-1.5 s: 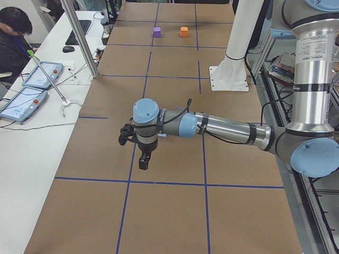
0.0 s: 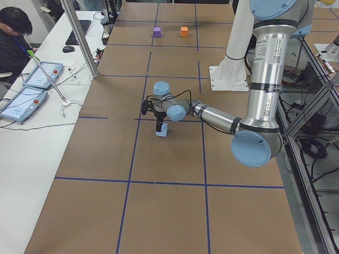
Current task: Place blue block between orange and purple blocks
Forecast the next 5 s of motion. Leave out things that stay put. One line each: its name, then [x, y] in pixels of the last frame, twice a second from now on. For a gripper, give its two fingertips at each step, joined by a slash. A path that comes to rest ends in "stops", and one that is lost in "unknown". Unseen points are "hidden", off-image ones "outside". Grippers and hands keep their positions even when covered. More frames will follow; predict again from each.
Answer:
light blue block: [162, 130] [160, 118] [159, 106] [159, 94] [165, 82] [169, 73] stops
robot's left gripper: [159, 132]/[161, 120] [160, 135]/[162, 124] [158, 123]/[160, 117] [159, 96]/[160, 90] [167, 78]/[167, 73] [168, 78]/[168, 72] [163, 74]/[163, 66] [147, 90]/[151, 81] [129, 132]/[137, 119] [142, 176]/[150, 158] [148, 182]/[154, 163]
robot's right gripper: [172, 4]/outside [172, 4]/[171, 0] [172, 4]/[171, 0] [172, 4]/[171, 0] [172, 5]/[171, 0] [172, 5]/[171, 0] [172, 4]/outside [170, 4]/outside [168, 5]/[166, 1] [163, 12]/[161, 8] [159, 31]/[158, 27]

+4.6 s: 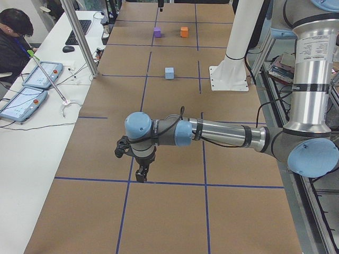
light blue block: [169, 73] [169, 73] [169, 73] [169, 73] [169, 73] [169, 65] [167, 52] [166, 39] [167, 35] stops
robot's right gripper: [162, 13]/[160, 9] [159, 35]/[158, 30] [160, 59]/[159, 53] [166, 72]/[165, 66] [169, 78]/[168, 70] [168, 78]/[167, 73] [163, 66]/[163, 63] [164, 45]/[164, 42] [170, 33]/[170, 30] [171, 33]/[171, 30] [170, 31]/[170, 27]

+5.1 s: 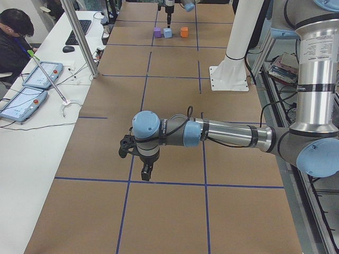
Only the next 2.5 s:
robot's left gripper: [148, 177]/[153, 158] [148, 177]/[153, 158] [148, 178]/[153, 159] [152, 180]/[156, 161] [157, 183]/[161, 164] [158, 183]/[162, 164]
robot's right gripper: [169, 30]/[170, 25] [167, 17]/[167, 12] [171, 2]/outside [174, 1]/outside stops

